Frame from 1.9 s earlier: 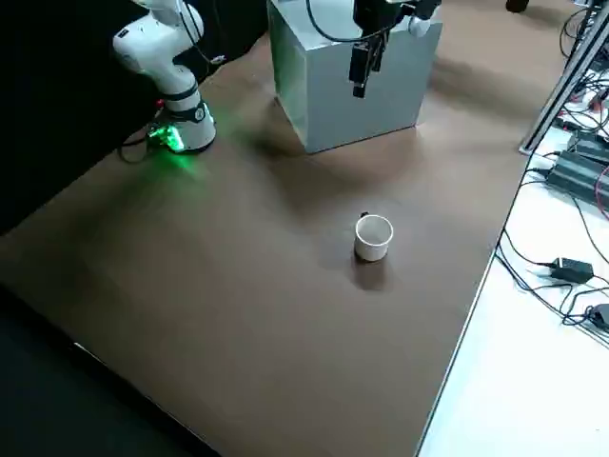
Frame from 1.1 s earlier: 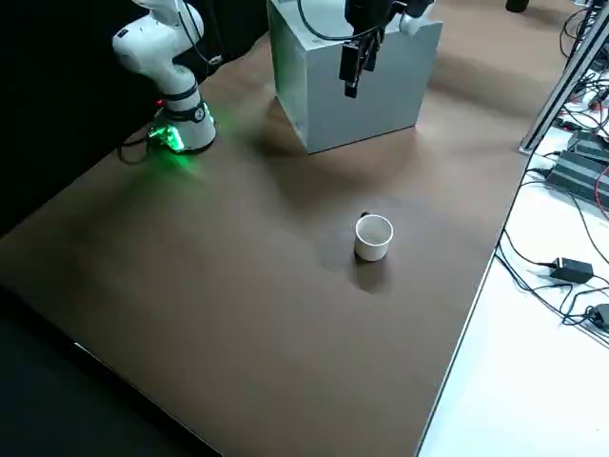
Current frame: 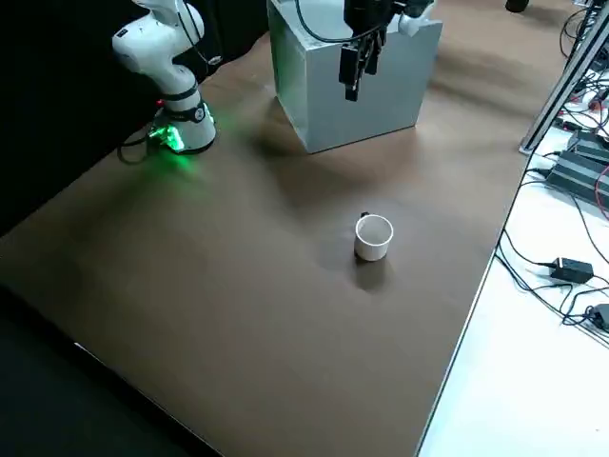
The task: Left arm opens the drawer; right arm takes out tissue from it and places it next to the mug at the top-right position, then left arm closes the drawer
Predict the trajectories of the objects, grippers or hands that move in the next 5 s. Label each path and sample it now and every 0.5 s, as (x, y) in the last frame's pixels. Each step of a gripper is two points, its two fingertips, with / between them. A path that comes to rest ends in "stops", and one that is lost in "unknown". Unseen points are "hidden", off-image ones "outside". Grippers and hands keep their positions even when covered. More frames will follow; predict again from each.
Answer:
right gripper: outside (430, 13)/(421, 6) (427, 18)/(417, 10) (423, 25)/(412, 15) (419, 32)/(407, 21) (418, 33)/(406, 22) stops

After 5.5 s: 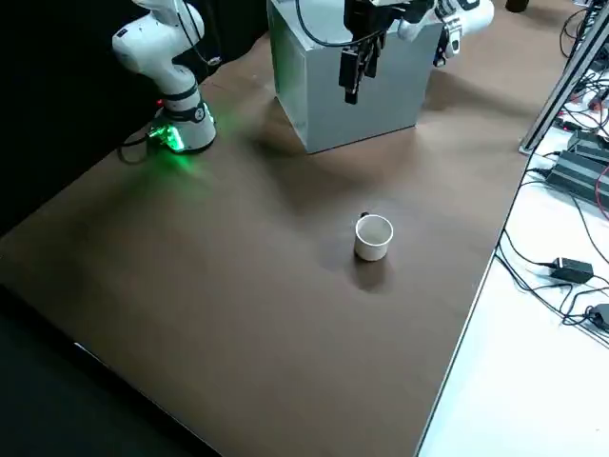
wooden drawer with grey front: hidden hidden hidden hidden hidden (434, 35) (444, 32) (451, 30) stops
left gripper: (351, 102)/(369, 76) (350, 103)/(369, 77) (348, 104)/(368, 77) (349, 104)/(368, 77) (349, 104)/(368, 77) (350, 103)/(369, 77) (365, 93)/(381, 65) (380, 78)/(395, 50) (397, 53)/(413, 27) (417, 29)/(433, 9) (440, 10)/(455, 0)
right gripper: (413, 35)/(405, 28) (411, 35)/(406, 30) (410, 35)/(407, 31) (412, 34)/(408, 30) (414, 33)/(410, 30) (442, 23)/(439, 20) (460, 18)/(456, 15) (472, 16)/(467, 11) (474, 17)/(465, 9) (478, 16)/(467, 6) (485, 10)/(473, 0)

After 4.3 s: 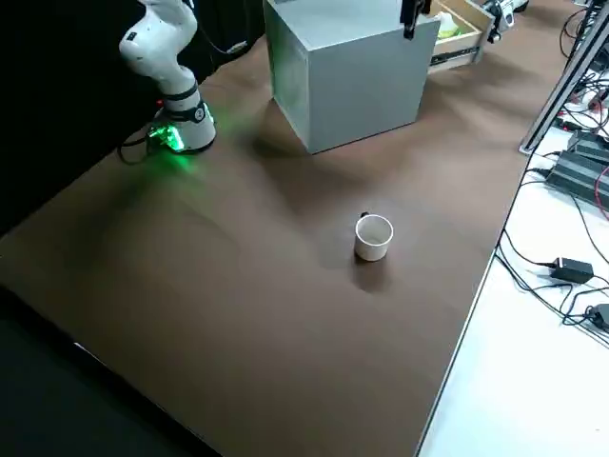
green tissue pack: (444, 30) (444, 30) (444, 30) (444, 30) (444, 30) (444, 30) (444, 30) (444, 29) (444, 29) (444, 29) (442, 14)
left gripper: (408, 37)/(424, 12) (434, 14)/(450, 2) (440, 14)/(456, 1) (441, 19)/(458, 3) (442, 25)/(459, 5) (442, 30)/(456, 10) (442, 34)/(453, 16) (442, 38)/(449, 21) (442, 33)/(448, 21) (443, 28)/(446, 22) (444, 9)/(447, 5)

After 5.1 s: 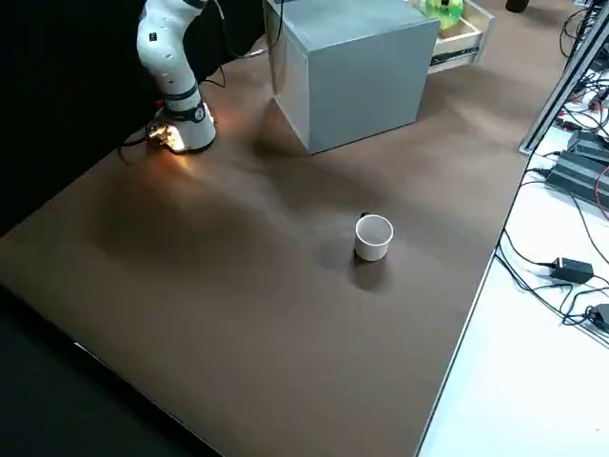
wooden drawer with grey front: (451, 30) (451, 30) (451, 30) (451, 30) (451, 30) (451, 30) (441, 31) (430, 33) hidden hidden hidden
green tissue pack: (442, 10) hidden hidden hidden (450, 87) (430, 158) (418, 183) (406, 203) (398, 203) stops
left gripper: (444, 4)/(447, 0) outside outside outside (457, 81)/(460, 74) (438, 157)/(441, 149) (425, 182)/(428, 174) (412, 202)/(416, 194) (403, 204)/(407, 196) (408, 199)/(419, 187) (412, 195)/(431, 178)
right gripper: outside outside outside outside outside (475, 4)/(466, 0) (460, 6)/(452, 1) (443, 8)/(437, 3) (426, 16)/(421, 11) stops

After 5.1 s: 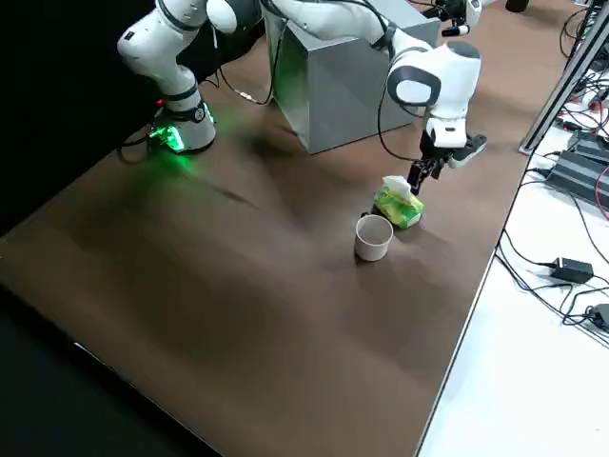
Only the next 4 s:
left gripper: (413, 194)/(433, 177) (414, 179)/(435, 160) (402, 151)/(420, 126) (384, 111)/(403, 87) (365, 71)/(385, 48) (362, 55)/(383, 33) stops

